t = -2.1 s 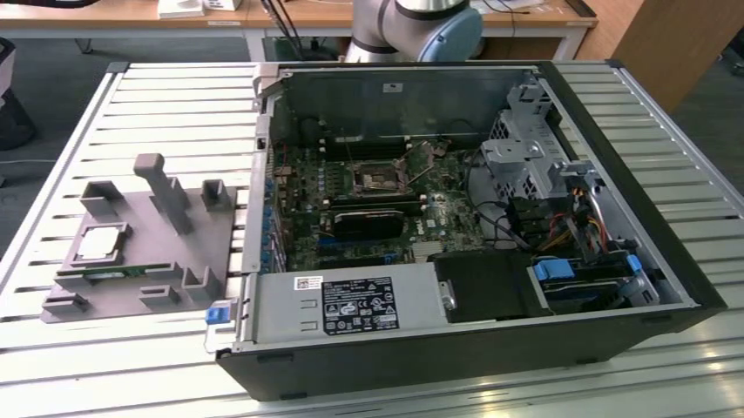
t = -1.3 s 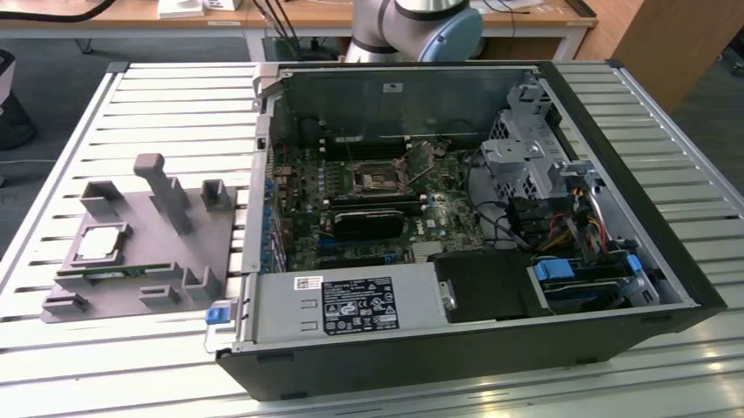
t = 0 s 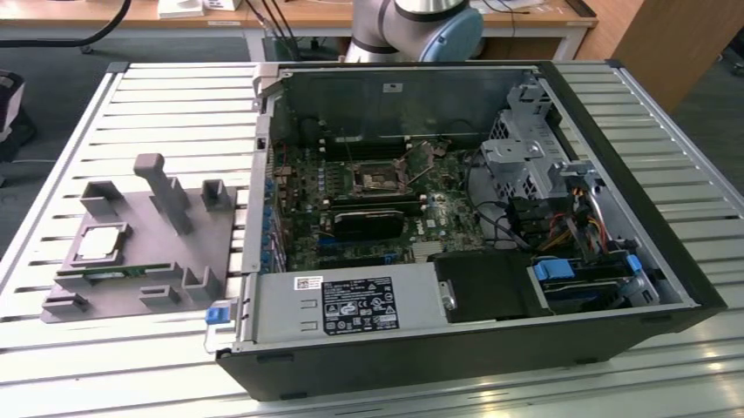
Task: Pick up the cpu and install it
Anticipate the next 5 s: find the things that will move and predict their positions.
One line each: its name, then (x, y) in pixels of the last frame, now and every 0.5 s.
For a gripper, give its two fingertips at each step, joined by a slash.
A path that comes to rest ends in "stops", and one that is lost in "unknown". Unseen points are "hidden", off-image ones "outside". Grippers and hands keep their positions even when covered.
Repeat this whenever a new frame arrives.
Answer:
gripper: (11, 167)/(10, 167) (13, 169)/(12, 169) (15, 173)/(14, 173) (18, 176)/(17, 176) (21, 180)/(21, 180) (25, 184)/(25, 184) (28, 187)/(28, 187) (32, 192)/(31, 192) (36, 198)/(36, 198) (48, 203)/(42, 203) (62, 208)/(39, 208)

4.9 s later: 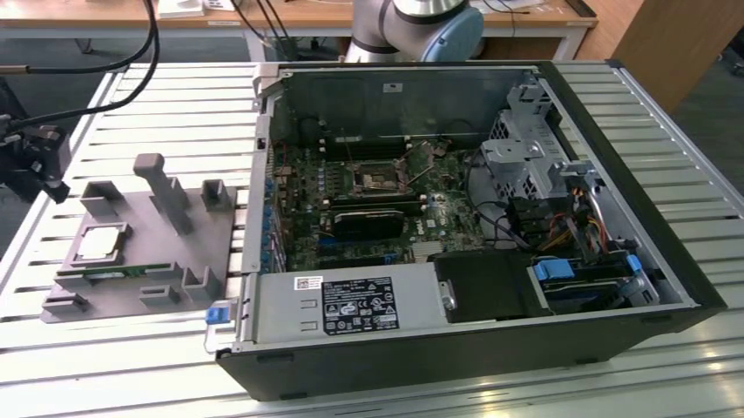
gripper: (61, 207)/(38, 207) (73, 211)/(34, 211) (81, 214)/(32, 215) (85, 218)/(37, 219) (89, 222)/(41, 223) (91, 225)/(44, 225) (94, 228)/(47, 228) (96, 230)/(50, 231) (99, 234)/(53, 234) (102, 238)/(57, 238) (104, 240)/(60, 241)

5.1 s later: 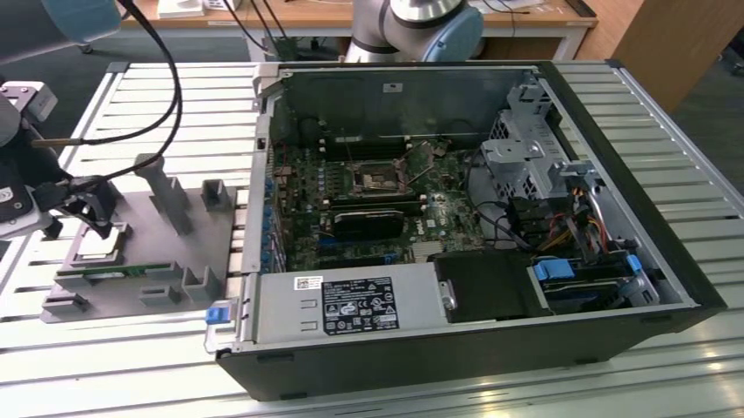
gripper: (105, 241)/(60, 242) (109, 242)/(59, 243) (110, 243)/(60, 245) (111, 245)/(62, 246) (114, 246)/(65, 247) (116, 247)/(67, 248) (119, 248)/(71, 250) (121, 249)/(74, 251) (119, 249)/(77, 252) stops

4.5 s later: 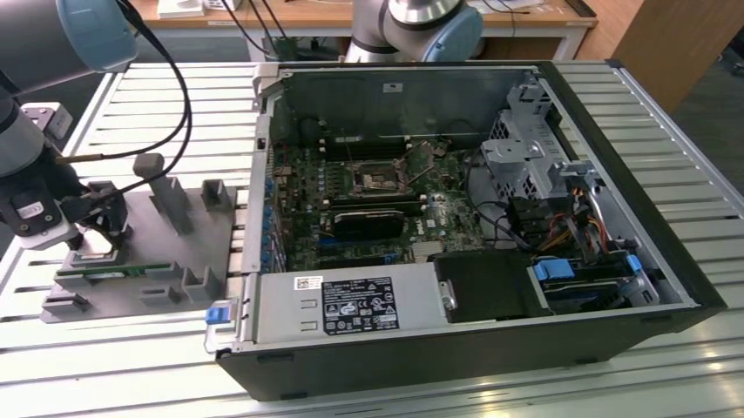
silver square CPU: (100, 242) (100, 242) (99, 241) (98, 240) (97, 240) (96, 239) (94, 238) (91, 235) (88, 232) stops
gripper: (117, 250)/(80, 253) (118, 250)/(80, 253) (119, 249)/(77, 252) (119, 249)/(77, 252) (116, 250)/(81, 252) (115, 249)/(81, 251) (111, 245)/(77, 248) (109, 242)/(74, 245) (107, 239)/(73, 242) stops

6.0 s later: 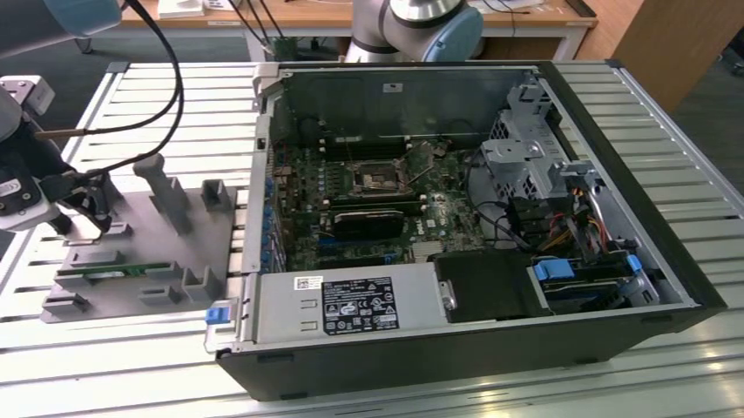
silver square CPU: (85, 229) (85, 228) (84, 227) (83, 226) (81, 224) (81, 222) (79, 221) (78, 219) (76, 218) stops
gripper: (105, 235)/(69, 237) (105, 234)/(69, 236) (105, 233)/(69, 235) (105, 232)/(69, 234) (103, 230)/(68, 232) (102, 228)/(66, 230) (100, 226)/(64, 228) (99, 225)/(63, 227) stops

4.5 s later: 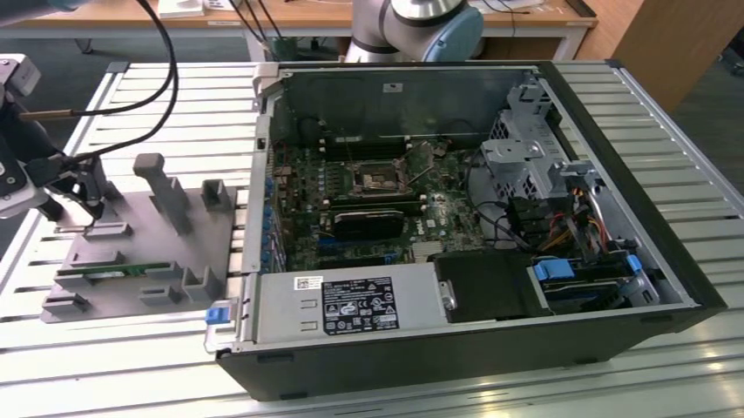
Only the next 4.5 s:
silver square CPU: (76, 216) (74, 215) (72, 213) (71, 211) (70, 210) (69, 208) (67, 206) (66, 204) stops
gripper: (97, 222)/(61, 224) (96, 220)/(59, 222) (94, 219)/(57, 221) (93, 217)/(56, 219) (92, 215)/(55, 218) (91, 214)/(54, 216) (90, 212)/(52, 214) (89, 211)/(51, 213) stops

